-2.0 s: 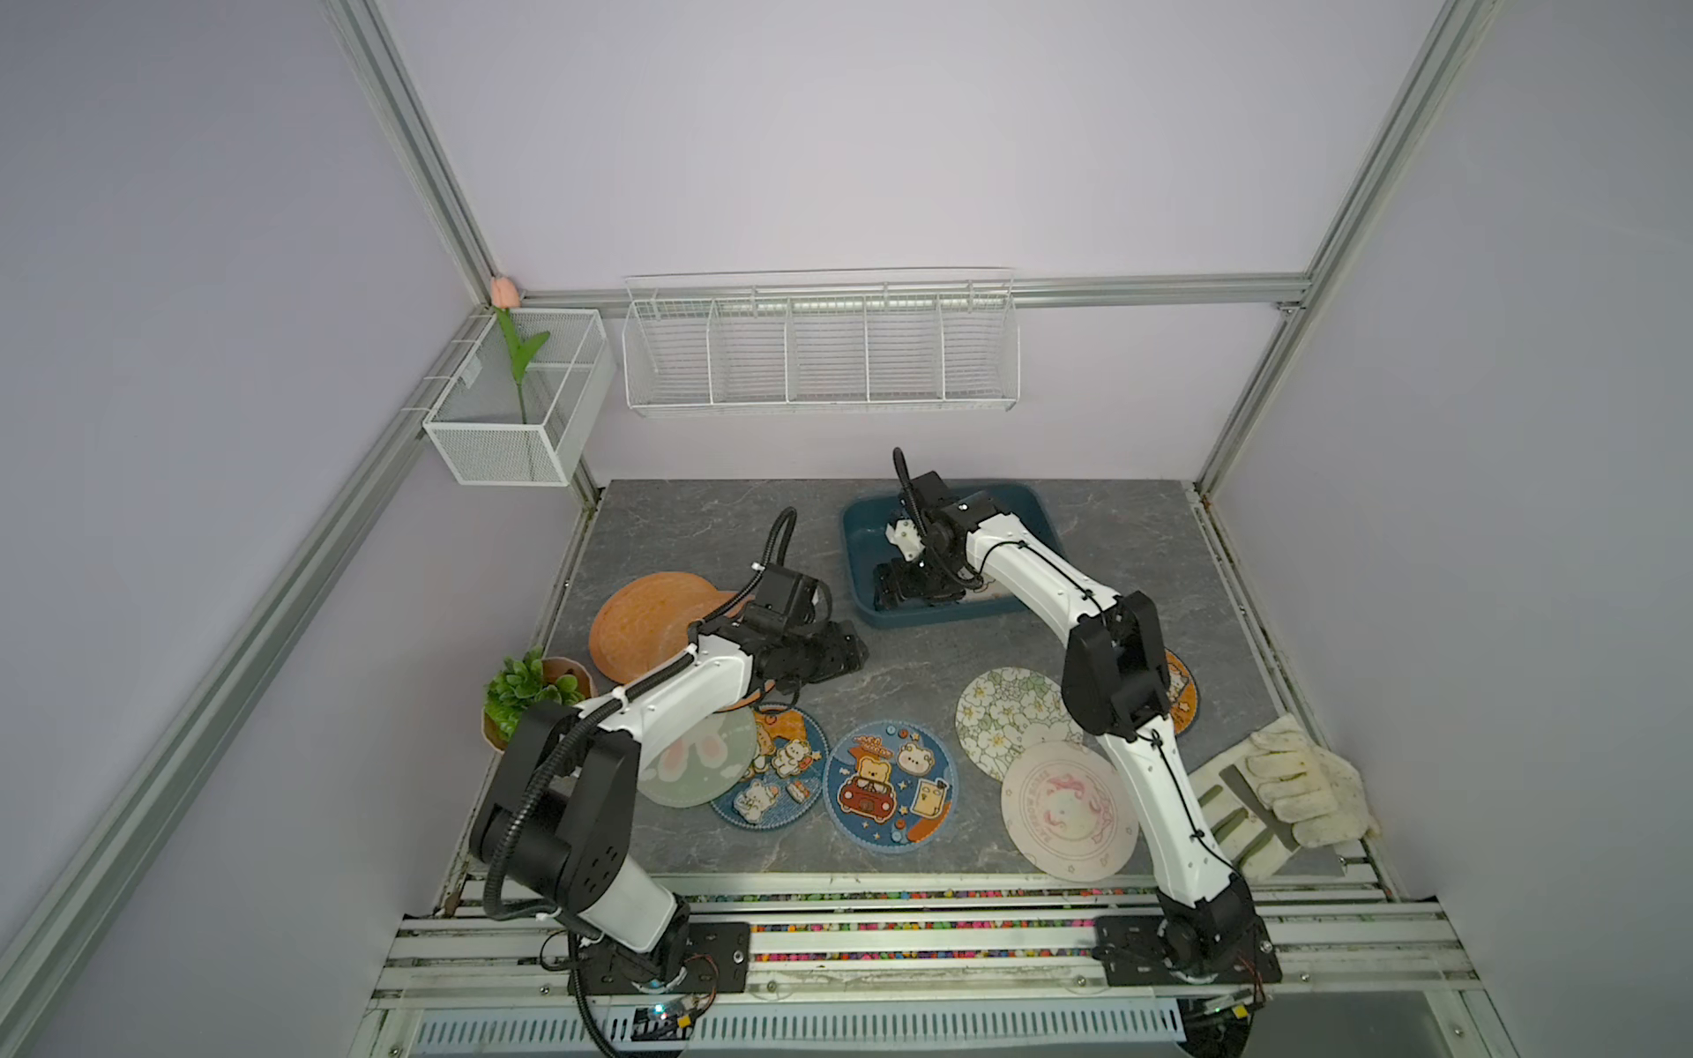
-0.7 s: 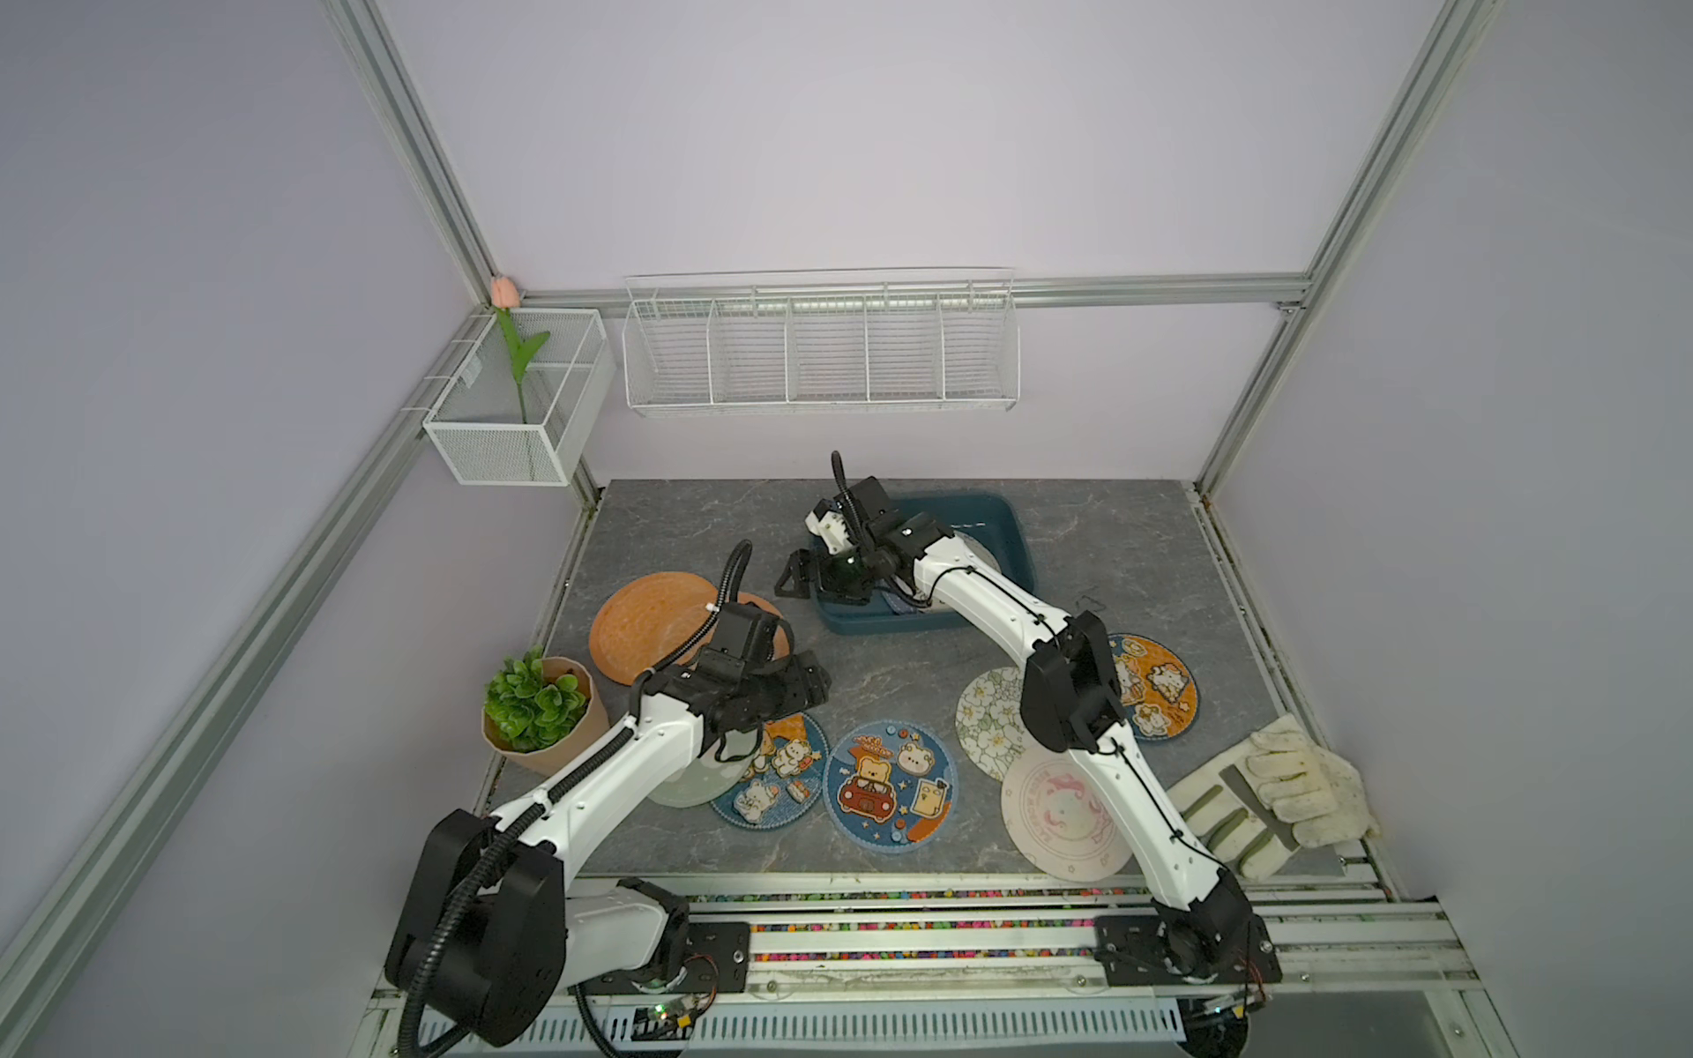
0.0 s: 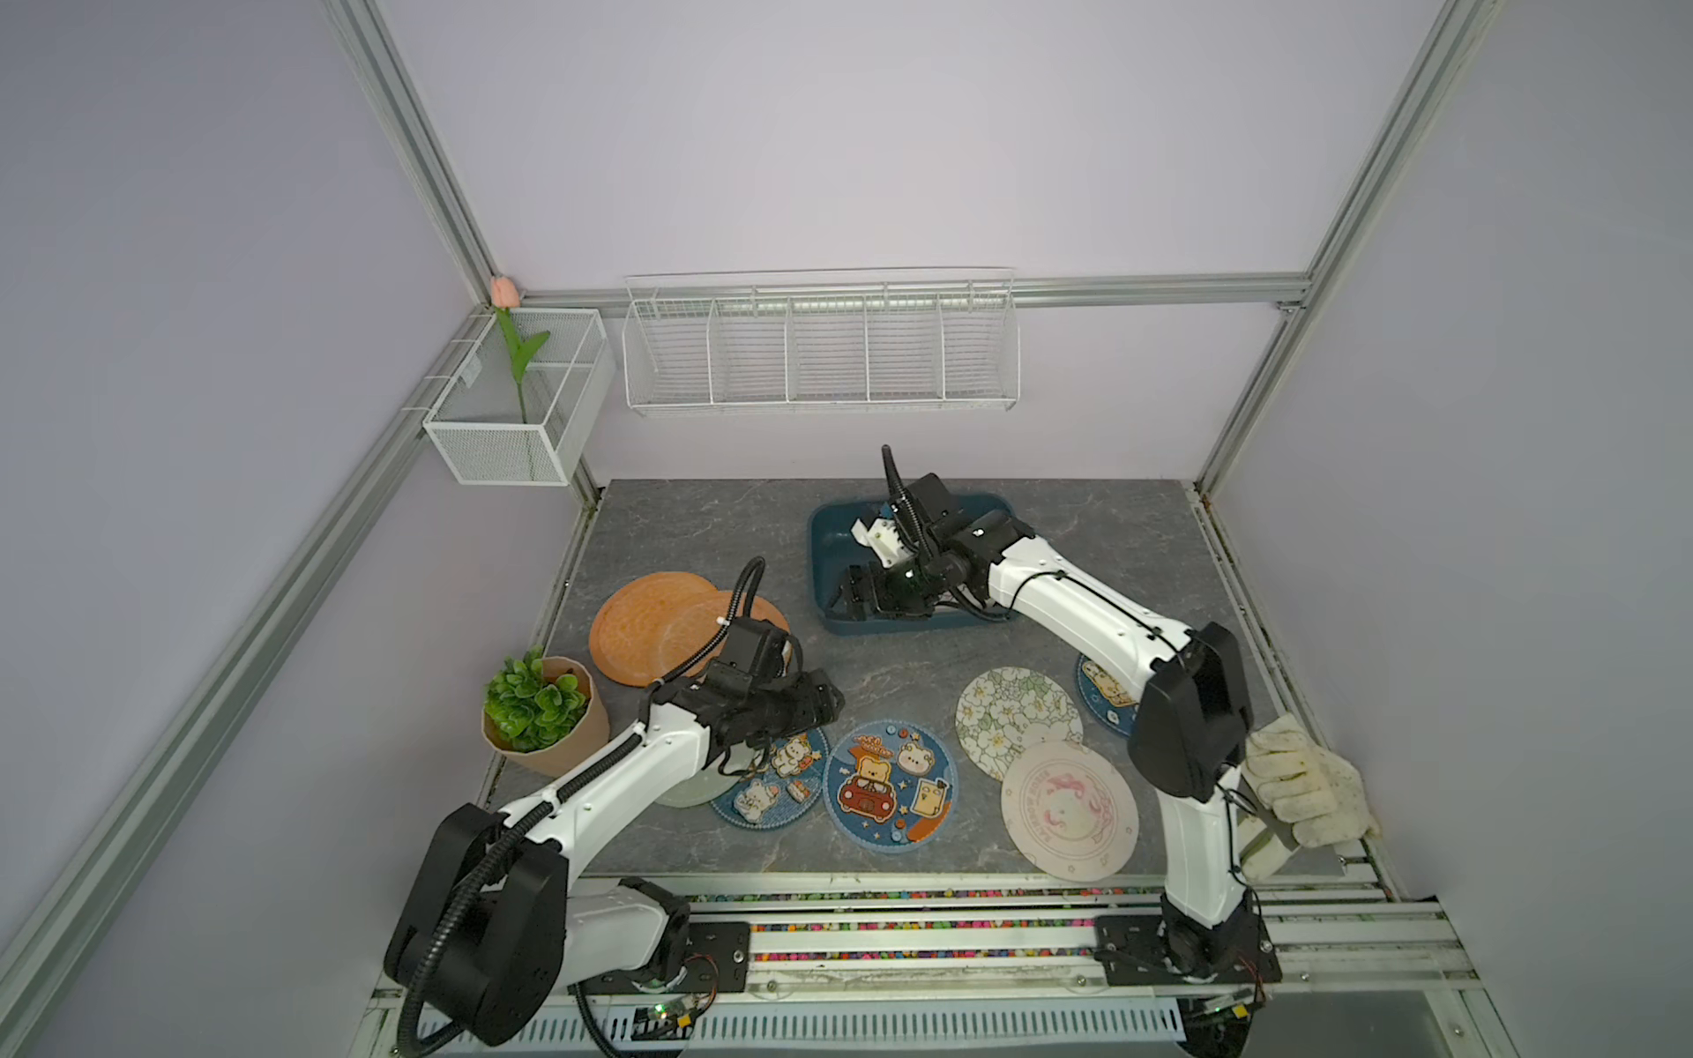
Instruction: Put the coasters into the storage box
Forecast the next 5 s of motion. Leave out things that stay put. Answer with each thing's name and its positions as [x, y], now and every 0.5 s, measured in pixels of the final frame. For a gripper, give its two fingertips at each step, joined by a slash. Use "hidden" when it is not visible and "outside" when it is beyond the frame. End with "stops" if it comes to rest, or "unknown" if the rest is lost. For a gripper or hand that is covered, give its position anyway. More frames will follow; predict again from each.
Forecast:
blue cartoon coaster: [892, 786] [892, 786] [892, 786] [894, 786] [894, 786] [894, 786] [901, 762] [913, 698] [900, 585] [903, 563] [915, 565]
robot's left gripper: [794, 721]/[841, 702] [817, 770]/[855, 754] [820, 777]/[856, 764] [828, 774]/[862, 763] [830, 773]/[863, 763] [832, 773]/[864, 763] [830, 770]/[871, 759] [820, 735]/[871, 716] stops
robot's right gripper: [827, 614]/[873, 615] [893, 717]/[950, 713] [910, 756]/[960, 749] [918, 771]/[964, 764] [926, 787]/[969, 779] [919, 783]/[950, 779] [930, 780]/[934, 779] [926, 694]/[929, 694] [902, 575]/[904, 575] [891, 554]/[894, 555] [930, 565]/[971, 569]

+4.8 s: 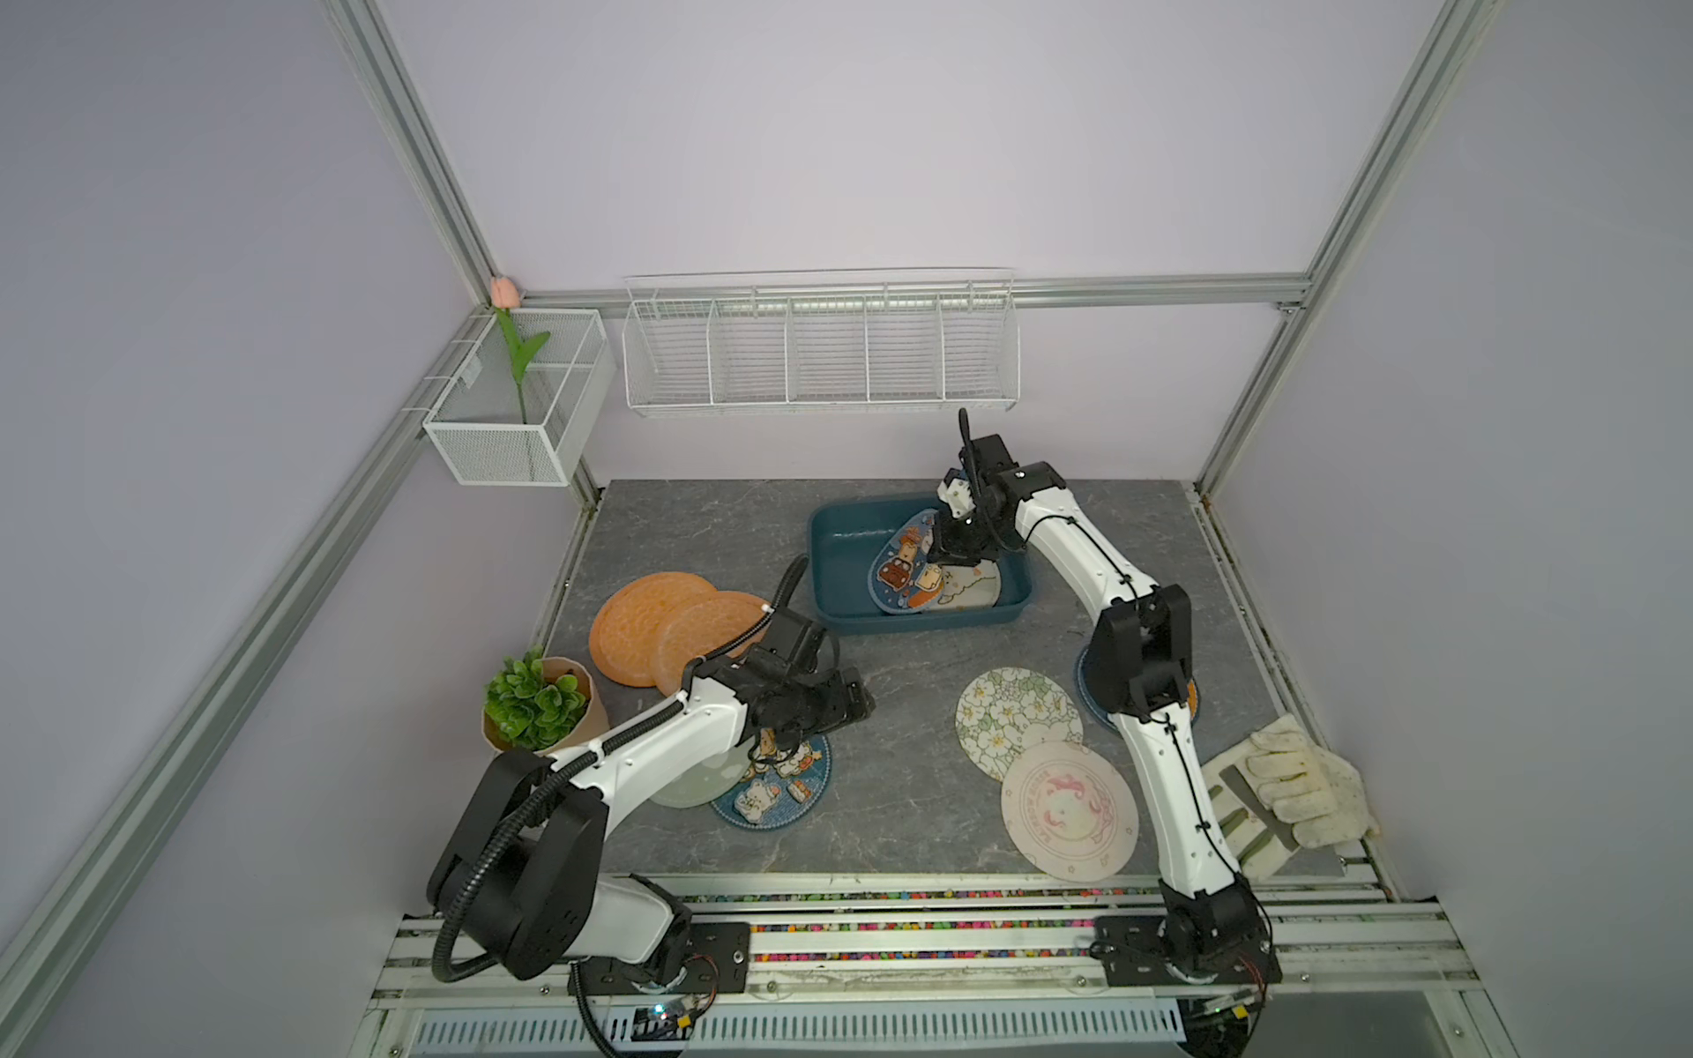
pink coaster: [1069, 809] [1069, 809] [1069, 809] [1069, 809] [1069, 809] [1069, 809] [1066, 808] [1057, 806] [1050, 788] [1044, 739] [992, 638]
robot's left gripper: [819, 727]/[871, 705] [820, 726]/[873, 704] [826, 719]/[879, 698] [842, 722]/[896, 703] stops
robot's right gripper: [928, 559]/[937, 561] [931, 579]/[984, 582] [963, 600]/[1014, 604] [1038, 701]/[1095, 713] [1086, 750]/[1147, 779] [1096, 786]/[1154, 825] [1079, 789]/[1141, 835] [1079, 797]/[1112, 820] [1089, 783]/[1093, 786] [1068, 716]/[1071, 718] [1009, 602]/[1012, 604]

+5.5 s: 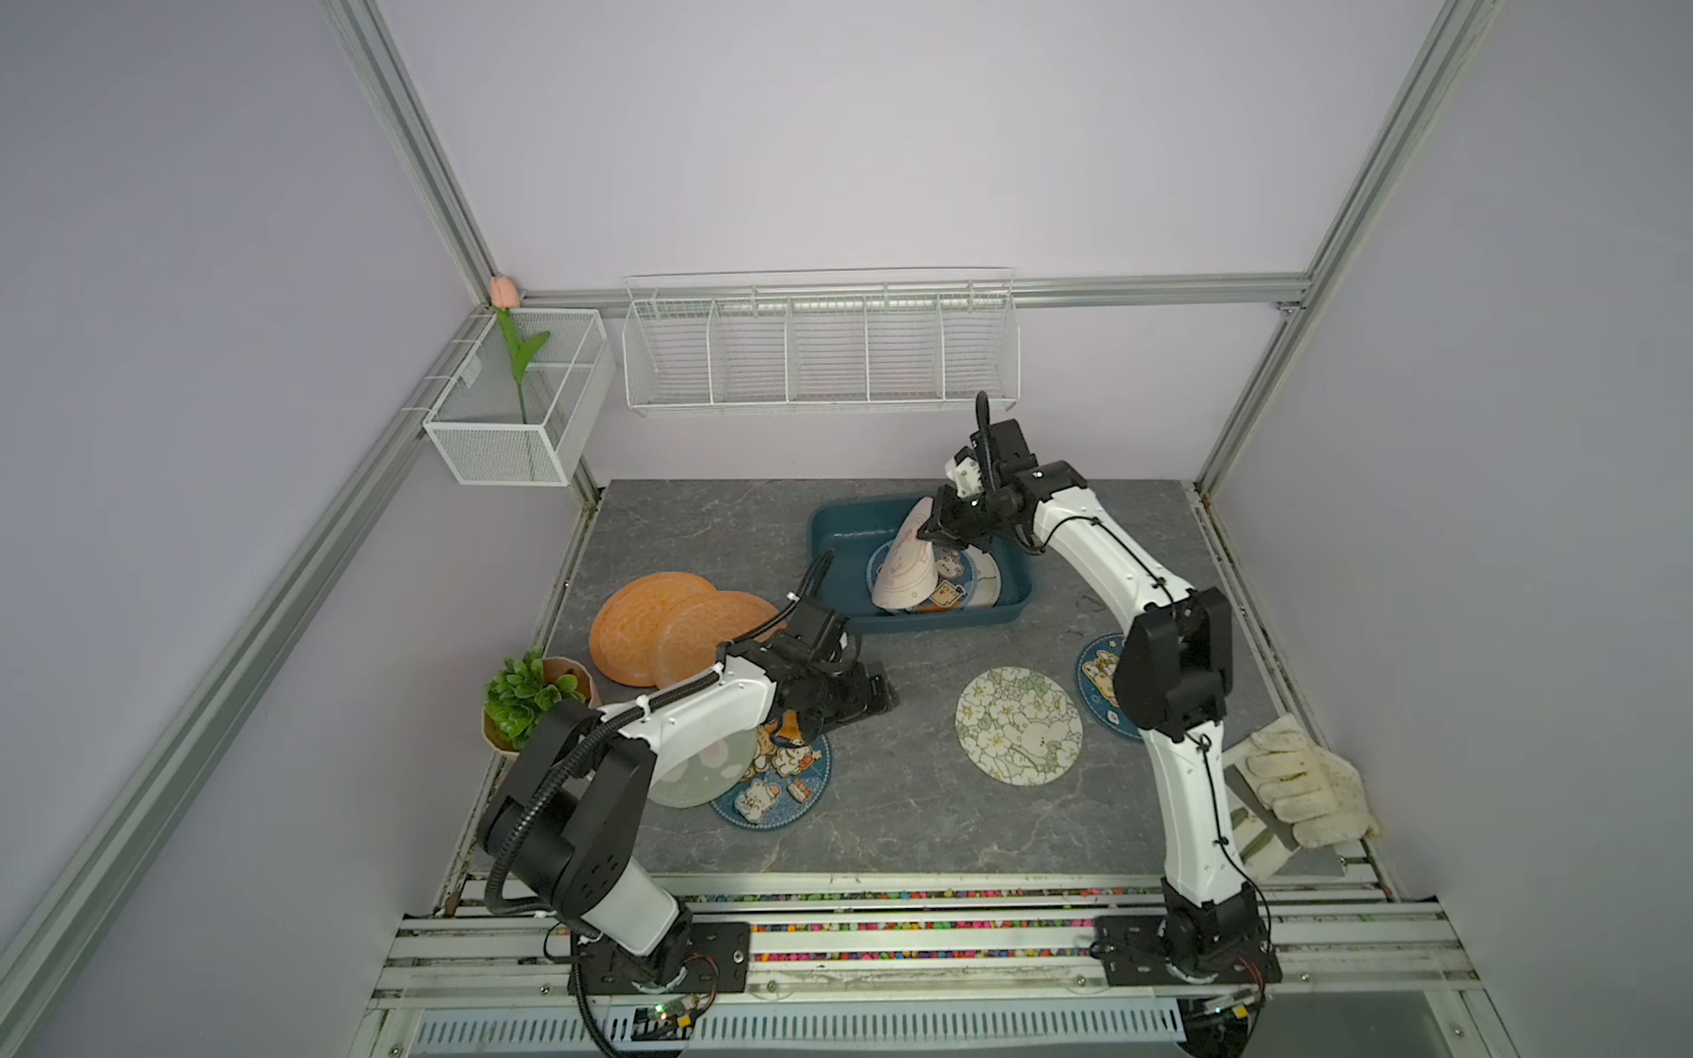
green floral coaster: [1019, 725] [1019, 725] [1019, 725] [1019, 725] [1019, 725] [1019, 725] [1015, 725] [990, 726] [933, 734] stops
robot's right gripper: [919, 534]/[921, 535] [933, 557]/[937, 559] [932, 565]/[980, 578] [958, 586]/[1008, 599] [1011, 675]/[1064, 691] [1033, 713]/[1088, 728] [1031, 714]/[1084, 725] [1000, 714]/[1051, 721] [942, 715]/[990, 719] [950, 724]/[1003, 725] [953, 727]/[1002, 726]

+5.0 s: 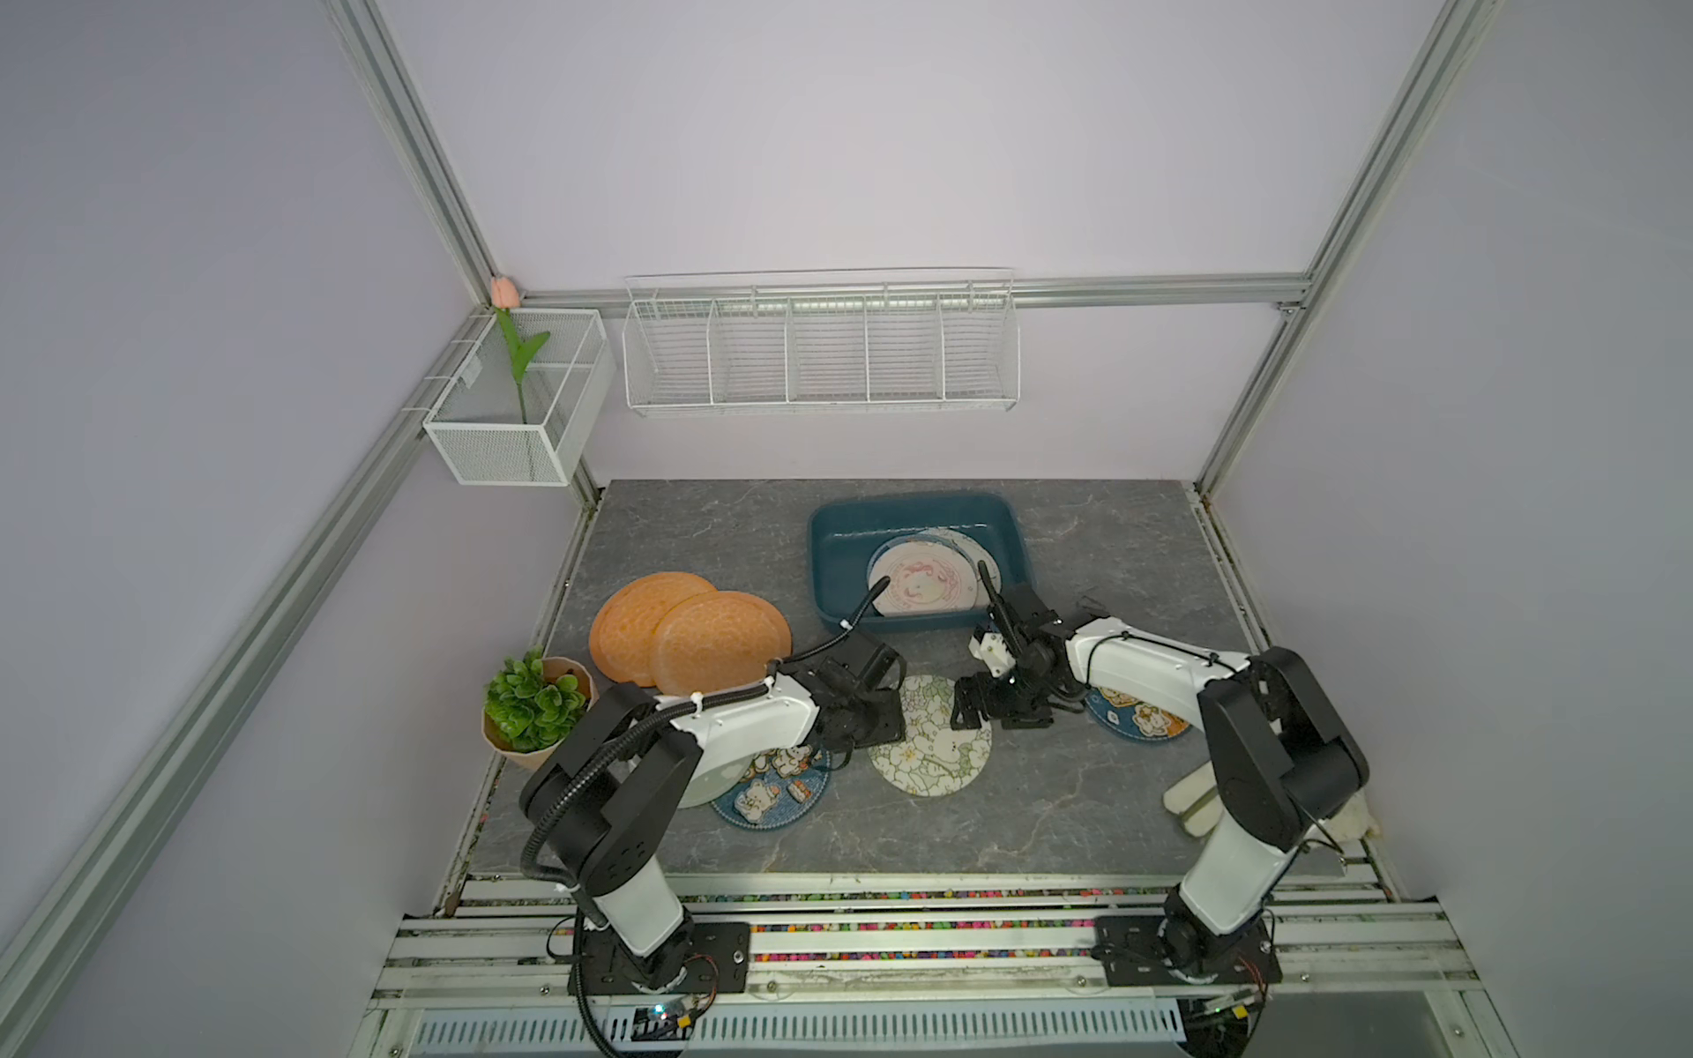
green floral coaster: [928, 735] [931, 735] [931, 733] [936, 709] [936, 603] [917, 582] [897, 561] [903, 565] [910, 568] stops
robot's left gripper: [867, 734]/[904, 727] [870, 732]/[906, 726] [872, 732]/[909, 726] [857, 731]/[910, 720] [846, 725]/[901, 708] [848, 722]/[902, 704] [846, 718]/[900, 700] [846, 719]/[900, 701] [848, 716]/[903, 699] [859, 709]/[916, 690] [865, 704]/[921, 686]
robot's right gripper: [953, 727]/[1002, 726] [957, 729]/[988, 729] [969, 729]/[972, 729] [966, 701]/[968, 701] [950, 602]/[953, 602] [897, 537]/[900, 538] [918, 552]/[928, 554] [924, 574]/[973, 581] [993, 571]/[1042, 581] [1104, 593]/[1155, 615] [1146, 624]/[1196, 651]

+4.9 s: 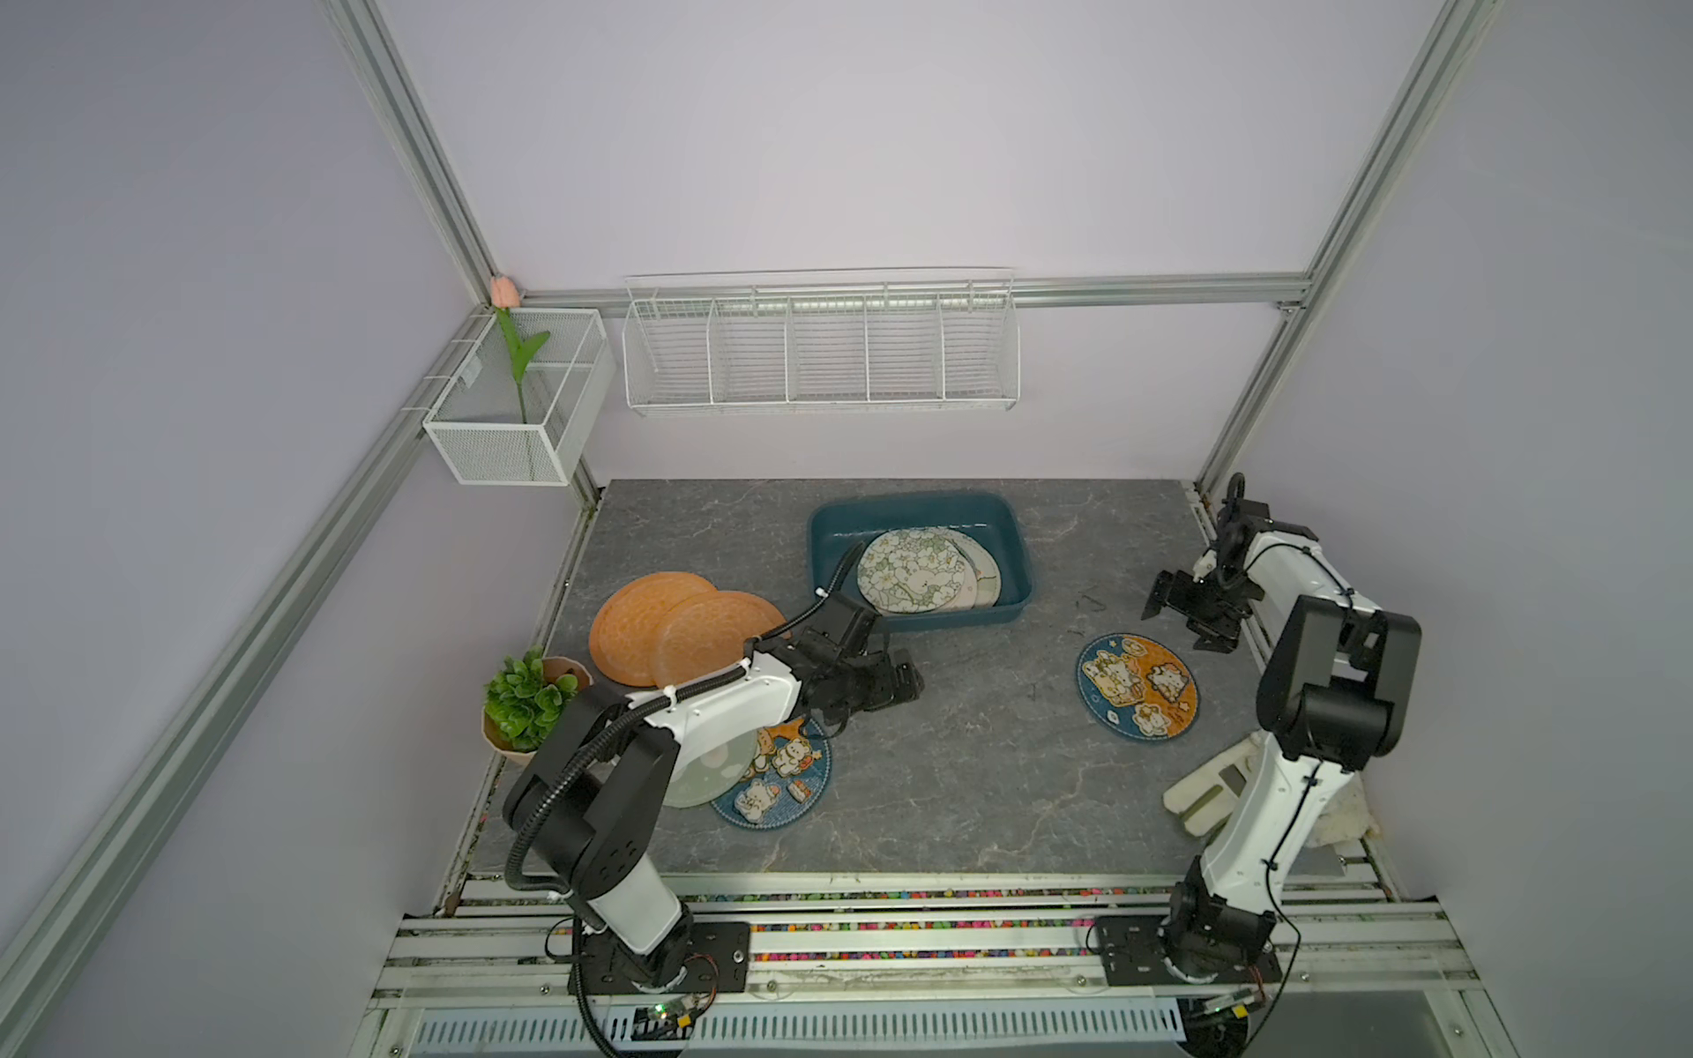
blue and orange coaster: [1138, 688] [1138, 688] [1132, 689] [1093, 693] [1015, 695] [984, 697] stops
robot's left gripper: [864, 703]/[921, 685] [865, 707]/[922, 689] [867, 707]/[924, 691] [869, 711]/[926, 694] [870, 710]/[927, 693] [872, 708]/[929, 691] [901, 693]/[941, 683] [915, 696]/[948, 690] stops
robot's right gripper: [1144, 618]/[1194, 646] [1146, 640]/[1196, 668] [1143, 650]/[1193, 678] [1102, 667]/[1152, 692] [1019, 690]/[1070, 705] [984, 715]/[1037, 721] [993, 680]/[1046, 681] [990, 677]/[1037, 677] [989, 676]/[1032, 675] [990, 678]/[1032, 678] [1000, 693]/[1051, 697]

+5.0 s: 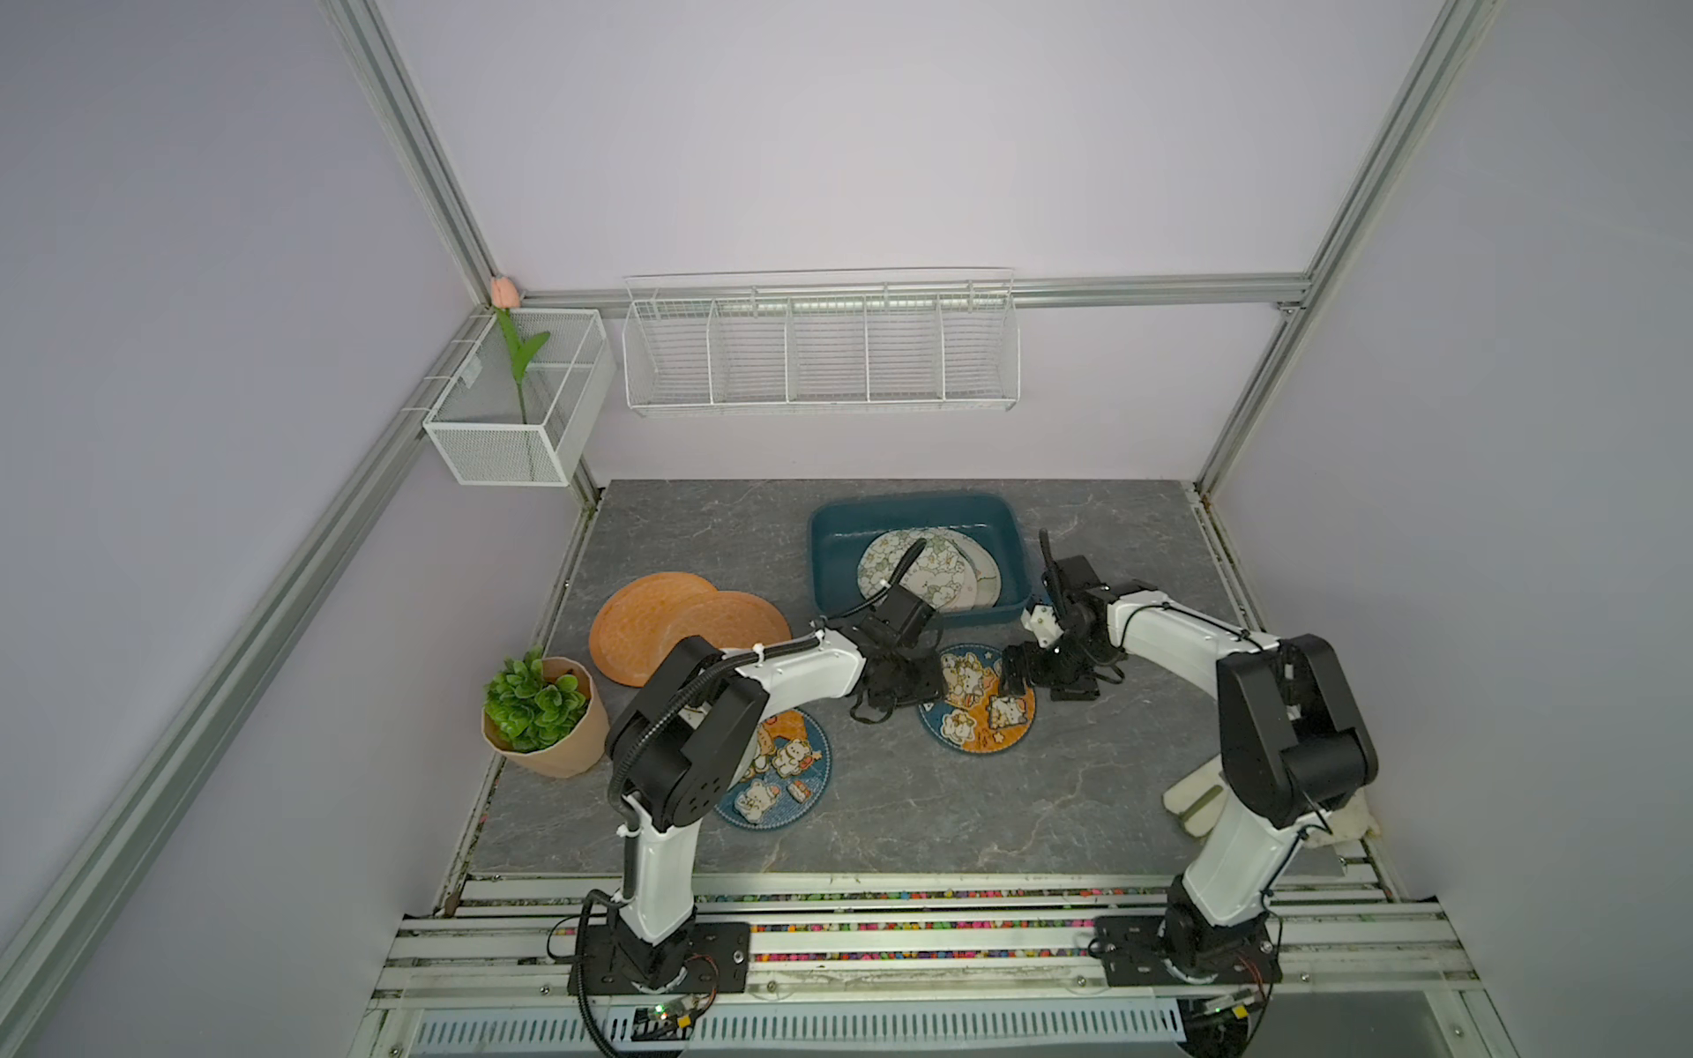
blue and orange coaster: [976, 698] [976, 698] [976, 693] [977, 676] [972, 594] [927, 553] [894, 558] [905, 574] stops
robot's left gripper: [915, 697]/[948, 691] [915, 698]/[947, 692] [914, 700]/[948, 694] [891, 693]/[935, 682] [869, 699]/[920, 683] [853, 707]/[906, 690] [845, 708]/[897, 689] [839, 706]/[892, 686] [827, 713]/[881, 692] [775, 746]/[837, 715] [729, 803]/[787, 757]
robot's right gripper: [1000, 693]/[1051, 697] [998, 694]/[1033, 699] [1009, 698]/[1013, 699] [1007, 669]/[1010, 669] [986, 582]/[988, 583] [928, 543]/[930, 543] [909, 550]/[912, 550] [924, 565]/[959, 572] [928, 578]/[976, 583] [924, 588]/[975, 589] [911, 631]/[960, 630]

